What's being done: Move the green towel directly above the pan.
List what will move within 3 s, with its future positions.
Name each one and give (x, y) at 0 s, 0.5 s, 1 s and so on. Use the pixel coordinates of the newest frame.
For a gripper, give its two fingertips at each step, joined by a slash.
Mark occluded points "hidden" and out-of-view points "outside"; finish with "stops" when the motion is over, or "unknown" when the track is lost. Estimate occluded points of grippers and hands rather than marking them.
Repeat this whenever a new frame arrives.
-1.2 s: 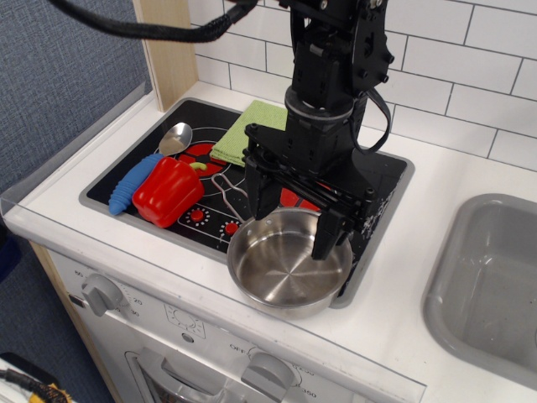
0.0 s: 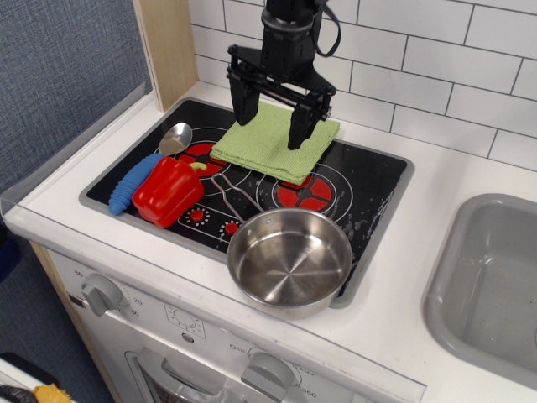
green towel: (276, 141) (276, 141) (276, 141) (301, 150) (343, 165) (387, 181) (393, 184)
black robot gripper: (243, 124)/(294, 149) (243, 137)/(291, 158) (244, 146)/(289, 165) (270, 157)/(317, 175) (311, 170)/(362, 189) (355, 186)/(406, 210) (355, 174)/(409, 201)

